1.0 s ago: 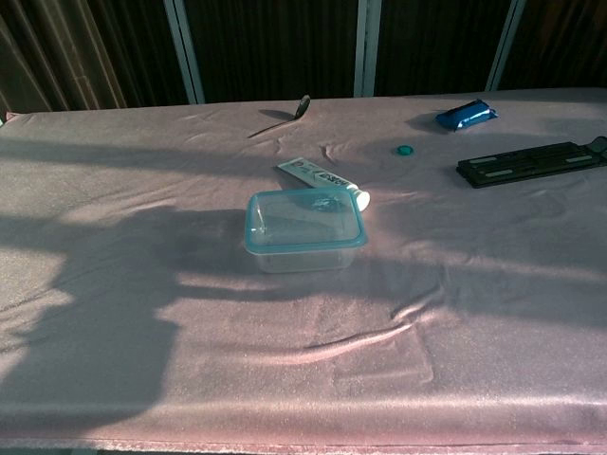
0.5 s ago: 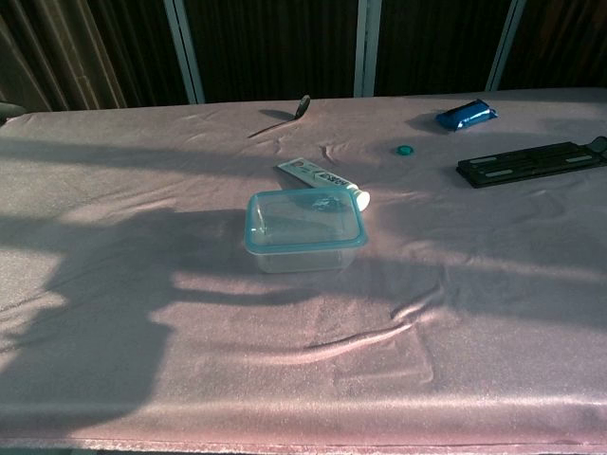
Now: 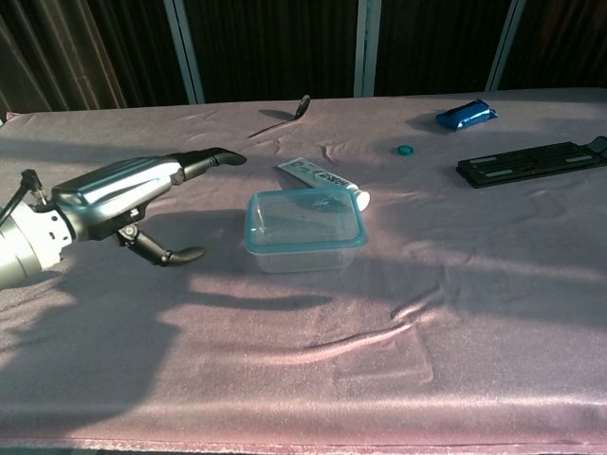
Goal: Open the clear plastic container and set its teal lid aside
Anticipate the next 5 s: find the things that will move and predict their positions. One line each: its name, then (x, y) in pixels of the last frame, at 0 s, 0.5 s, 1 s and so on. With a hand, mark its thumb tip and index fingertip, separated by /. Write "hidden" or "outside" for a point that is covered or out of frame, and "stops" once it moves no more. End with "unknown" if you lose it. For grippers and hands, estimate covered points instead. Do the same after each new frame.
clear plastic container: (305, 232) (305, 232) (306, 231) (307, 228) (315, 230) (332, 248) (340, 252) stops
teal plastic lid: (305, 220) (305, 220) (306, 219) (307, 215) (315, 218) (332, 236) (340, 241) stops
left robot hand: (205, 250)/(247, 160) (252, 263)/(289, 182) (271, 265)/(305, 185) (276, 259)/(304, 182) (284, 262)/(309, 182) (299, 283)/(328, 196) (307, 287)/(337, 201) (306, 288)/(335, 201) (305, 290)/(334, 202) (304, 291)/(333, 204) (301, 293)/(332, 206)
right robot hand: outside outside outside outside outside (605, 283)/(538, 164) (481, 290)/(422, 210) (407, 288)/(378, 251) (394, 283)/(377, 258) (390, 278)/(376, 254) (388, 270)/(376, 246)

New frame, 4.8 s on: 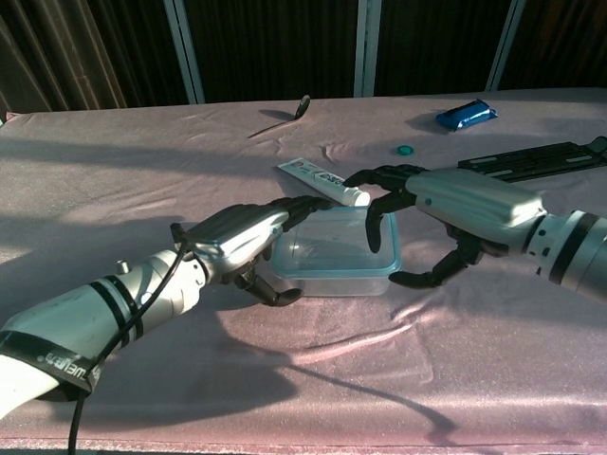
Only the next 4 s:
clear plastic container: (336, 254) (336, 253) (339, 257) (346, 265) (355, 275) (355, 284) stops
teal plastic lid: (336, 242) (336, 239) (336, 236) (338, 235) (354, 215) (397, 188) (453, 206) (456, 239) (454, 246)
left robot hand: (303, 292)/(333, 205) (300, 294)/(332, 208) (300, 300)/(334, 213) (303, 307)/(340, 217) (296, 277)/(333, 190) (270, 244)/(305, 158) (228, 229)/(261, 142) (185, 236)/(219, 149) outside
right robot hand: (389, 277)/(375, 252) (388, 261)/(378, 238) (377, 242)/(371, 223) (365, 234)/(366, 222) (372, 224)/(394, 217) (405, 200)/(437, 195) (458, 217)/(485, 212) (484, 279)/(430, 199) outside

